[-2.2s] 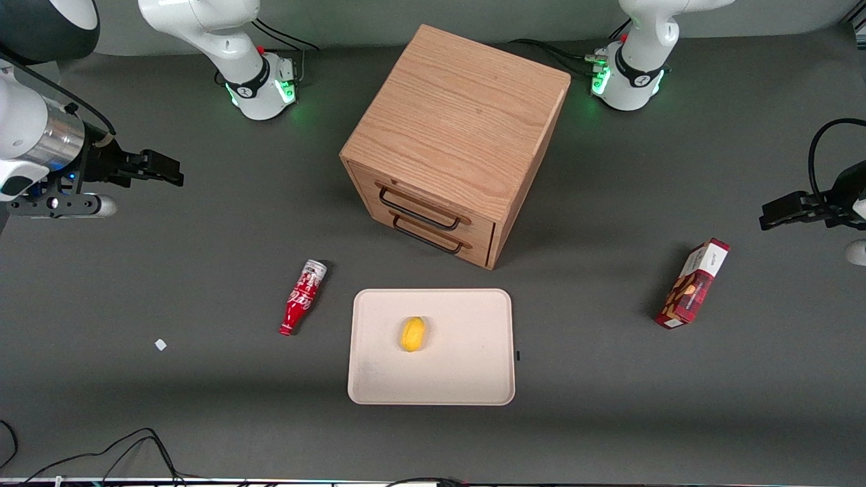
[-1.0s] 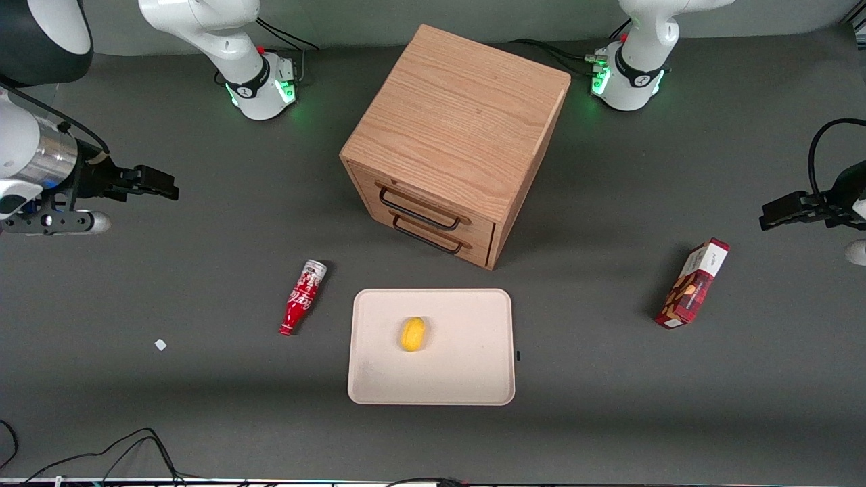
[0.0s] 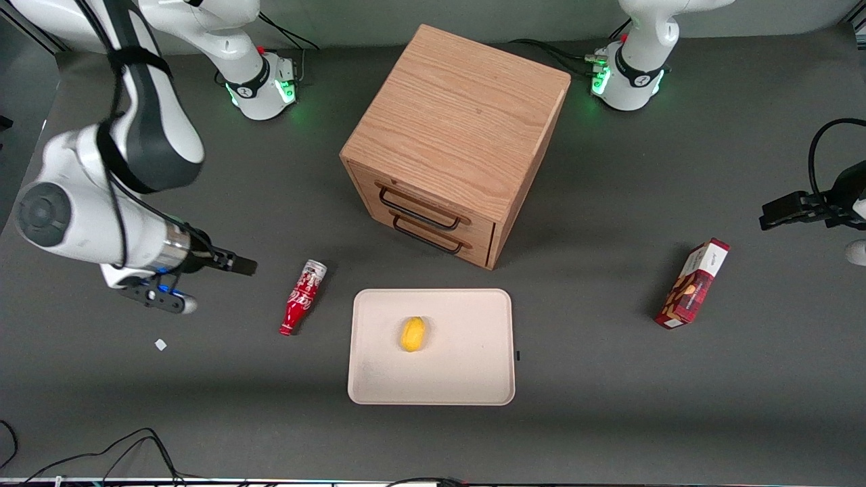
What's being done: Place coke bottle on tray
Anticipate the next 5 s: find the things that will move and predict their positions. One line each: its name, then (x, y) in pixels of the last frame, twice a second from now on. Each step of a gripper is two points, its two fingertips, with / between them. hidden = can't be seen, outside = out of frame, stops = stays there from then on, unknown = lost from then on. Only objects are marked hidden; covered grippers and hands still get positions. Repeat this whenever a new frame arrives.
red coke bottle: (303, 296) (303, 296) (303, 296) (303, 296) (303, 296) (303, 296) (304, 297) (304, 298) (300, 298) (269, 291) (227, 278)
gripper: (214, 255)/(252, 267) (260, 276)/(292, 290) (273, 277)/(303, 292) (293, 281)/(322, 297) (294, 283)/(324, 297) (294, 285)/(324, 299) (299, 288)/(321, 298) (302, 290)/(319, 298) (299, 292)/(316, 300) (268, 284)/(287, 293) (225, 269)/(248, 277)

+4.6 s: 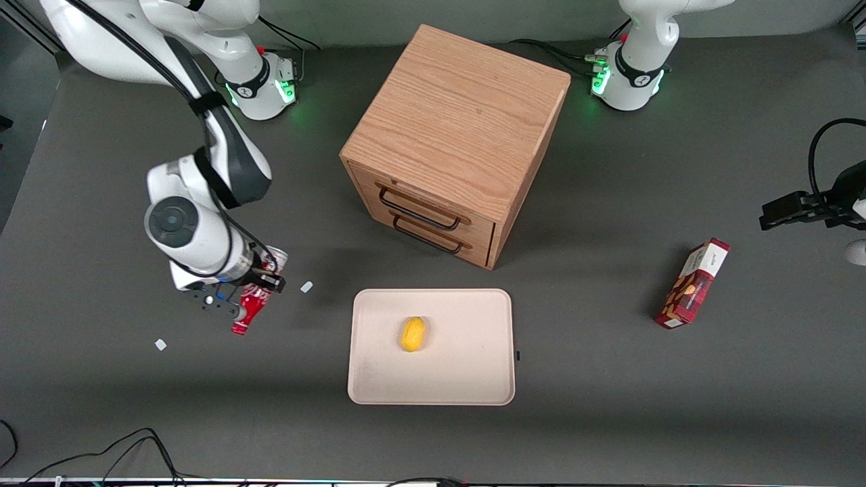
red coke bottle: (260, 289) (219, 275) (259, 284) (298, 295) (330, 320) (357, 341) (366, 348) stops
gripper: (257, 280)/(277, 288) (216, 265)/(240, 272) (225, 256)/(252, 261) (292, 283)/(317, 285) (333, 318)/(355, 320) (353, 330)/(374, 331) (358, 339)/(378, 338) (359, 341)/(379, 341) (352, 341)/(386, 341) stops

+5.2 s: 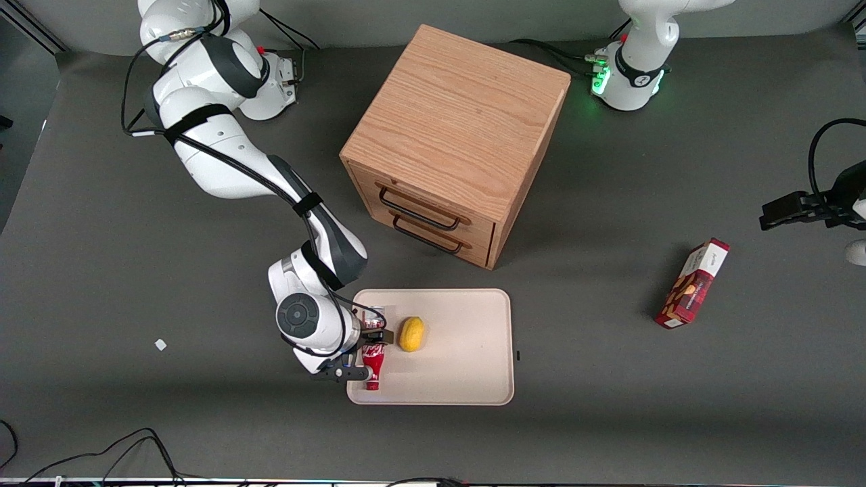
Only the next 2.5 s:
gripper: (350, 342)/(386, 342) (337, 341)/(375, 341) (269, 312)/(312, 316) (199, 268)/(244, 275) (139, 233)/(188, 233) (134, 196)/(183, 195)

